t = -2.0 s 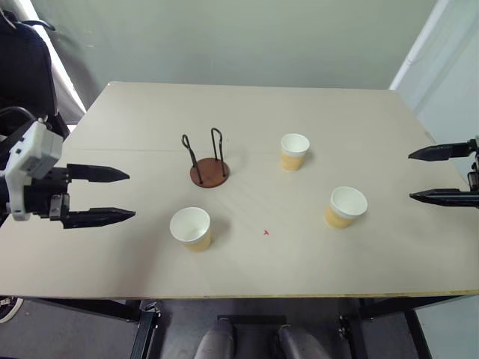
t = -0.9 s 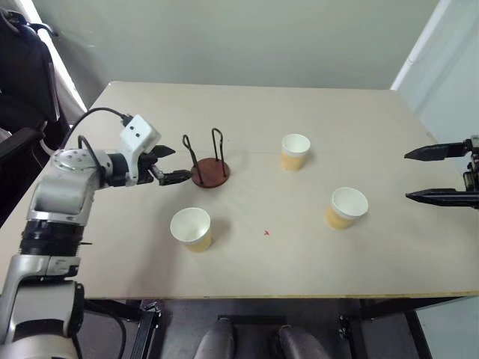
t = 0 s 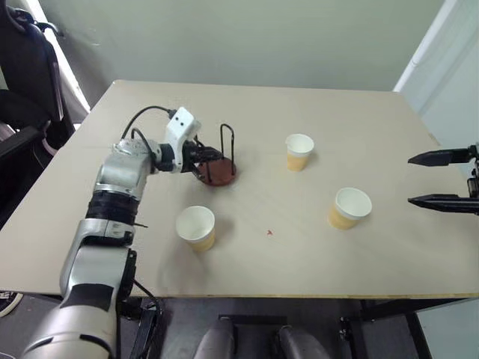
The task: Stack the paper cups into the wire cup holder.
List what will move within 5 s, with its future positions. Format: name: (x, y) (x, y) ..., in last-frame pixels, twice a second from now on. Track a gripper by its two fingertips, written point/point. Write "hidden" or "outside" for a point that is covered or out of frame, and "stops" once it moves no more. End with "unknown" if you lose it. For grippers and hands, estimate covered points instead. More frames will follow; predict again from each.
wire cup holder with wooden base: (216, 159) (260, 196) (275, 226) (274, 228) (273, 229) (271, 229) (268, 228) (267, 229) (265, 230) stops
yellow and white paper cup: (350, 208) (350, 208) (350, 208) (349, 207) (347, 207) (344, 205) (341, 204) (324, 200) (297, 197) (273, 194) (267, 211)
yellow and white paper cup: (299, 153) (299, 153) (299, 153) (297, 153) (296, 153) (292, 152) (289, 151) (288, 150) stops
yellow and white paper cup: (197, 228) (198, 229) (199, 229) (195, 229) (192, 229) (191, 230) (190, 231) (188, 232) (186, 233) stops
left gripper: (222, 153)/(223, 156) (264, 189)/(266, 193) (284, 219)/(283, 224) (264, 221)/(268, 243) (244, 216)/(248, 248) (209, 199)/(213, 237) (174, 182)/(178, 225) (167, 180)/(171, 223) (169, 181)/(173, 224) stops
right gripper: (407, 161)/(407, 200) (406, 162)/(406, 200) (409, 165)/(408, 204) (410, 165)/(408, 205) (403, 167)/(401, 205) (373, 184)/(371, 219) (343, 201)/(341, 232) (324, 203)/(319, 225) (303, 198)/(295, 216) (283, 196)/(275, 211) (273, 143)/(270, 175)

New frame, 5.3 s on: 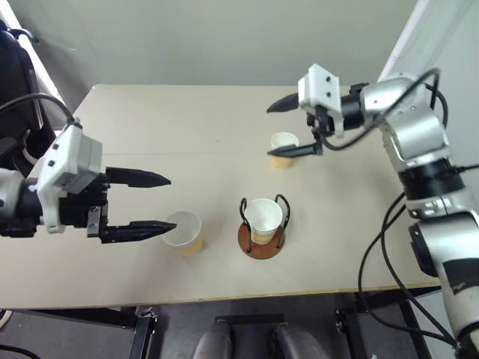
wire cup holder with wooden base: (262, 230) (262, 230) (261, 229) (260, 229) (258, 229) (256, 228) stops
yellow and white paper cup: (263, 221) (263, 222) (261, 220) (261, 221) (259, 221) (256, 220) (255, 220) stops
yellow and white paper cup: (284, 150) (284, 150) (286, 151) (281, 127) (272, 149) (262, 184) (259, 201) (260, 204) (258, 204) (257, 204) (257, 208)
left gripper: (171, 182)/(177, 225) (172, 187)/(179, 231) (171, 191)/(180, 235) (169, 190)/(177, 234) (169, 190)/(177, 233) (171, 190)/(178, 233) (170, 189)/(178, 232) (169, 192)/(176, 235) (167, 198)/(173, 240) (168, 204)/(173, 244) (169, 205)/(174, 246)
right gripper: (266, 111)/(266, 153) (283, 139)/(280, 171) (285, 152)/(283, 164) (298, 125)/(291, 138) (290, 147)/(283, 160) (276, 182)/(272, 194) (265, 193)/(273, 217) (260, 171)/(281, 216) (268, 157)/(285, 203) (257, 149)/(266, 191) (249, 133)/(256, 177)

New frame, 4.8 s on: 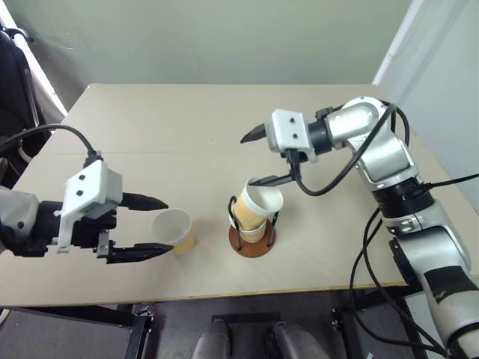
wire cup holder with wooden base: (251, 227) (255, 227) (256, 228) (254, 228) (256, 228) (259, 228) stops
yellow and white paper cup: (249, 220) (255, 221) (256, 222) (254, 222) (257, 222) (260, 222) (262, 222) (264, 223) (265, 224) (264, 224) (261, 226)
yellow and white paper cup: (257, 204) (256, 215) (257, 215) (254, 215) (257, 215) (261, 215) (263, 216) (265, 217) (266, 218) (264, 220) (262, 220)
yellow and white paper cup: (174, 232) (177, 230) (178, 230) (178, 223) (190, 180) (203, 138) (234, 117) (255, 168) (264, 194) (266, 205) (263, 214)
left gripper: (168, 206)/(174, 247) (171, 203)/(174, 245) (168, 218)/(166, 259) (168, 219)/(164, 258) (180, 180)/(184, 210) (192, 140)/(204, 163) (223, 119)/(237, 138) (246, 171)/(253, 188) (258, 195)/(256, 211) (259, 184)/(246, 208) (231, 162)/(218, 201)
right gripper: (240, 142)/(248, 184) (263, 119)/(268, 167) (333, 160)/(346, 208) (368, 179)/(379, 228) (370, 175)/(378, 224) (373, 171)/(376, 219) (378, 171)/(377, 218) (386, 176)/(382, 225) (394, 184)/(389, 236) (396, 188)/(391, 241) (400, 187)/(395, 235)

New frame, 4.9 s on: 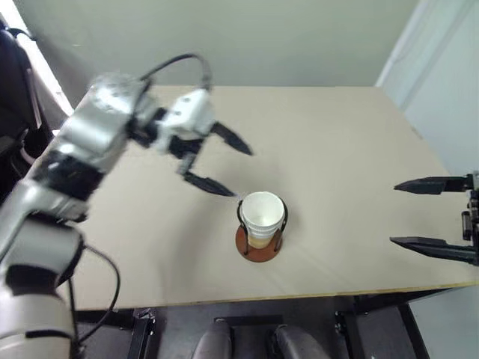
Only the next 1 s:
left gripper: (252, 155)/(236, 195) (145, 191)/(147, 224) (138, 200)/(144, 234)
right gripper: (394, 188)/(389, 239) (424, 185)/(418, 220) (415, 174)/(413, 209)

